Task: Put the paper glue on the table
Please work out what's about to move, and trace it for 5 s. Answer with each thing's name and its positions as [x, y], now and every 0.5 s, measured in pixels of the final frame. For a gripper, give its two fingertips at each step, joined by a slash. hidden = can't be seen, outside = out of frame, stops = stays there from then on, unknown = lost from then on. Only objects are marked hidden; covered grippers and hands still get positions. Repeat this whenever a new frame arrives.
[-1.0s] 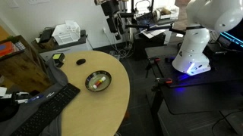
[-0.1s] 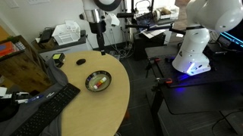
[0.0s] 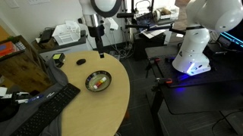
glue stick: [100, 83] [97, 81] [100, 83] [98, 81] [99, 82] [98, 82] [98, 81] [100, 82] [102, 84] [103, 89] [103, 98]
gripper: [100, 49]/[102, 57] [91, 63]/[97, 69] [88, 72]/[97, 76] [90, 77]/[99, 81] [94, 79]/[102, 83] [96, 81]/[102, 85] [97, 81]/[99, 83] [95, 76]/[97, 78] [101, 76]/[103, 78] [103, 88]/[104, 92] [104, 97]/[104, 101]

